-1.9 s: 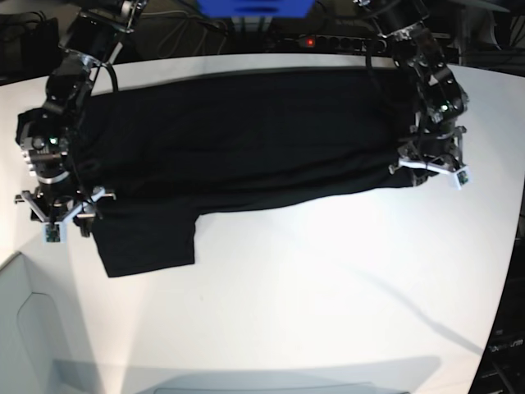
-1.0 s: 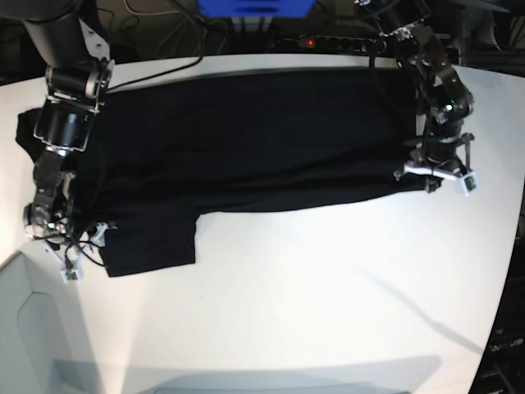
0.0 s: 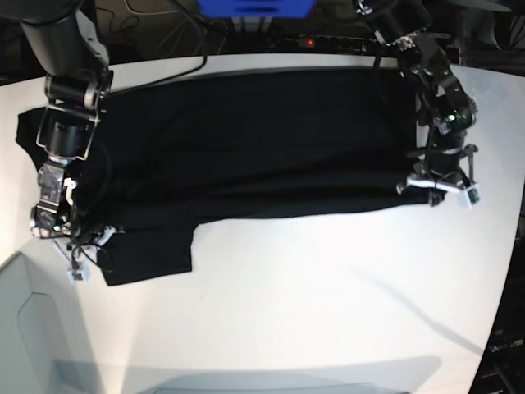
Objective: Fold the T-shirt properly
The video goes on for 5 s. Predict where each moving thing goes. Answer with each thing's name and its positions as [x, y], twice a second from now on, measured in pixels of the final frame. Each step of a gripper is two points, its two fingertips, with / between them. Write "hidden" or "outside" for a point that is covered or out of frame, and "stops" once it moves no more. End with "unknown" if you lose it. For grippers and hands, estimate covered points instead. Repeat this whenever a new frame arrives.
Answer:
black T-shirt with orange and purple print: [220, 155] [224, 167] [227, 178] [230, 179] [231, 162] [232, 145] [232, 138] [233, 136] [235, 136] stops
robot's left gripper: [435, 201]/[433, 202] [441, 236]/[440, 237] [438, 257]/[437, 258] [429, 263]/[428, 264] [438, 214]/[437, 214] [444, 164]/[442, 164] [436, 128]/[435, 129] [423, 117]/[422, 118] [427, 117]/[425, 117] stops
robot's right gripper: [100, 242]/[98, 242] [93, 302]/[91, 302] [105, 327]/[103, 327] [92, 308]/[90, 308] [90, 273]/[88, 274] [77, 231]/[75, 232] [63, 213]/[61, 214] [64, 195]/[62, 196] [69, 178]/[67, 179] [74, 167]/[72, 168] [65, 168]/[49, 174]

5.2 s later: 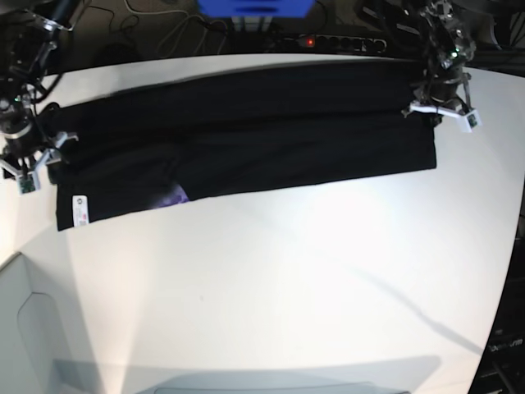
black T-shirt with orange and purple print: [239, 136] [242, 140] [242, 140] [243, 140] [241, 142] [241, 145] [239, 149] [224, 151] [206, 152] [196, 152] [191, 152]
robot's left gripper: [430, 119]/[429, 119] [431, 126]/[429, 127] [444, 112]/[422, 124] [442, 112]/[421, 125] [427, 131]/[424, 132] [428, 150]/[426, 152] [442, 181]/[439, 182] [371, 184]/[368, 185] [279, 184]/[276, 183] [227, 177]/[223, 176] [206, 181]/[203, 180]
robot's right gripper: [55, 182]/[35, 187] [106, 172]/[87, 179] [109, 171]/[91, 177] [110, 171]/[91, 176] [110, 170]/[92, 176] [114, 170]/[95, 175] [101, 186]/[78, 190] [107, 173]/[85, 176] [107, 177]/[85, 180] [110, 179]/[88, 184] [110, 179]/[88, 184]

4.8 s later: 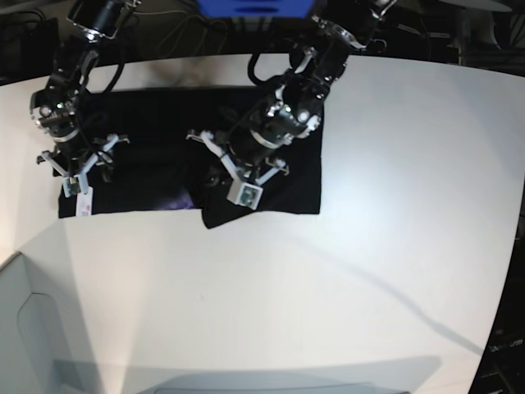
black T-shirt with orange and purple print: [192, 152] [190, 152] [189, 152] [189, 152] [189, 152] [189, 152] [189, 152] [187, 152] [184, 152] [182, 153] [204, 156]
robot's left gripper: [214, 183]/[211, 182] [196, 182]/[193, 181] [210, 206]/[181, 192] [274, 171]/[247, 162] [187, 148]/[166, 126] [286, 187]/[257, 173] [344, 180]/[317, 176] [342, 179]/[315, 176] [343, 179]/[316, 175] [338, 170]/[312, 167] [334, 174]/[307, 171]
robot's right gripper: [111, 179]/[89, 184] [106, 180]/[85, 185] [111, 181]/[90, 186] [118, 182]/[96, 188] [112, 185]/[90, 191] [94, 197]/[69, 203] [76, 180]/[51, 181] [85, 167]/[62, 165] [80, 169]/[76, 169] [74, 181]/[70, 181] [162, 198]/[157, 199]

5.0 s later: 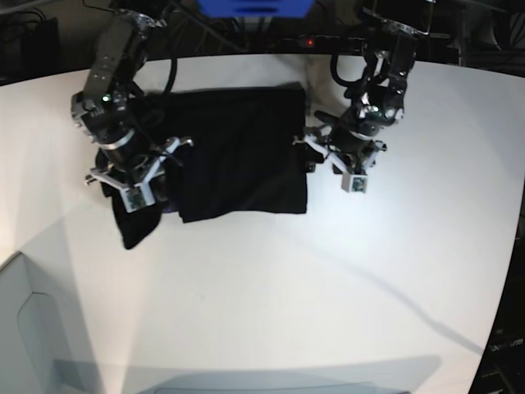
black T-shirt with orange and purple print: [204, 156] [244, 158] [244, 156] stops
robot's left gripper: [334, 174]/[307, 171] [335, 173]/[309, 171] [336, 174]/[309, 172] [385, 175]/[358, 177] [474, 167]/[450, 178] [475, 169]/[451, 180] [473, 149]/[450, 161] [485, 130]/[464, 143] [465, 135]/[443, 147] [334, 149]/[310, 156] [319, 145]/[294, 151]
robot's right gripper: [162, 198]/[157, 199] [278, 176]/[275, 179] [294, 168]/[290, 173] [275, 195]/[248, 219] [256, 146]/[232, 169] [315, 91]/[300, 123] [284, 135]/[265, 164] [322, 118]/[306, 144] [336, 155]/[318, 184] [220, 209]/[192, 227] [188, 201]/[160, 217]

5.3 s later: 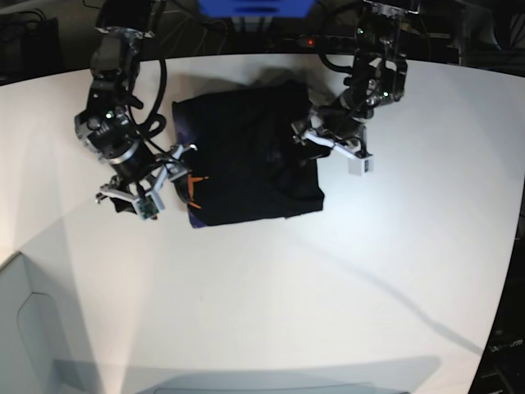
black T-shirt with orange and purple print: [247, 154] [244, 155] [246, 160] [247, 161] [248, 161] [249, 163] [249, 180] [245, 190] [235, 187] [221, 183] [207, 180]
robot's left gripper: [315, 151]/[291, 157] [296, 156]/[291, 157] [296, 166]/[291, 166] [301, 165]/[296, 165] [301, 164]/[296, 164] [302, 165]/[297, 165] [305, 187]/[300, 187] [287, 196]/[282, 195] [286, 201]/[280, 199] [239, 211]/[237, 205] [207, 225]/[207, 210]
robot's right gripper: [186, 200]/[158, 215] [153, 212]/[123, 223] [182, 207]/[171, 212] [214, 188]/[212, 189] [222, 159]/[220, 160] [218, 147]/[217, 148] [166, 194]/[164, 195] [197, 219]/[195, 219] [158, 225]/[156, 225] [90, 211]/[88, 211] [75, 191]/[74, 191]

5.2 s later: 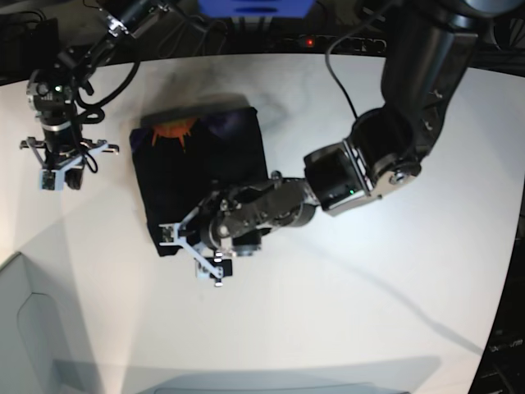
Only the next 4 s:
black T-shirt with orange and purple print: [201, 178] [206, 178] [210, 179] [215, 179] stops
robot's left gripper: [206, 249]/[206, 211] [277, 325]/[251, 288] [459, 222]/[421, 216] [456, 177]/[419, 174] [454, 131]/[454, 131] [414, 18]/[414, 18] outside [339, 4]/[339, 4] [350, 18]/[350, 18]
robot's right gripper: [78, 187]/[76, 187] [94, 174]/[92, 174] [140, 157]/[138, 157] [135, 146]/[133, 146] [97, 91]/[96, 91] [111, 11]/[110, 11] outside [167, 5]/[166, 4] [163, 12]/[162, 12]

